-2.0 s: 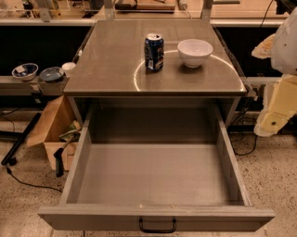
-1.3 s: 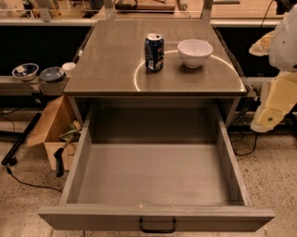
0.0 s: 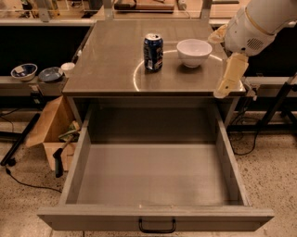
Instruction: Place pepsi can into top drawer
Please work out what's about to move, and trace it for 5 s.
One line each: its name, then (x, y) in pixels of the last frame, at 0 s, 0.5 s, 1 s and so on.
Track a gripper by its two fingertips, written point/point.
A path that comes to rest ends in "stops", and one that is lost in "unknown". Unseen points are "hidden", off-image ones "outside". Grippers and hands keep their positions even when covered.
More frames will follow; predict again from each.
robot gripper with yellow fingers: (210, 40)/(219, 95) (211, 43)/(218, 97) (207, 45)/(215, 96) (203, 39)/(214, 88) (202, 39)/(214, 86) (200, 39)/(212, 86) (193, 38)/(204, 84) (179, 30)/(189, 75) (174, 27)/(184, 72) (169, 28)/(178, 73) (161, 29)/(171, 73)

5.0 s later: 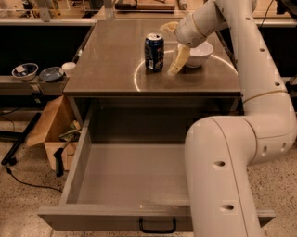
blue pepsi can: (154, 52) (153, 52) (151, 53) (150, 53) (149, 54) (144, 55) (142, 56) (144, 50) (148, 39) (101, 63) (102, 90)
robot gripper with yellow fingers: (161, 29)/(171, 73) (151, 29)/(161, 75) (148, 31)/(157, 74) (147, 34)/(155, 72) (148, 38)/(151, 68) (148, 42)/(151, 64) (148, 44)/(150, 64) (151, 38)/(154, 58) (158, 29)/(163, 45) (165, 8)/(170, 16) outside

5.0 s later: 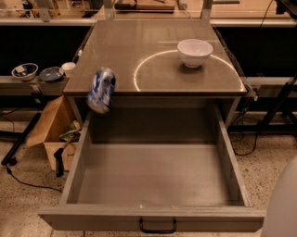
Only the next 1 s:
blue pepsi can: (102, 90) (102, 131) (103, 171)

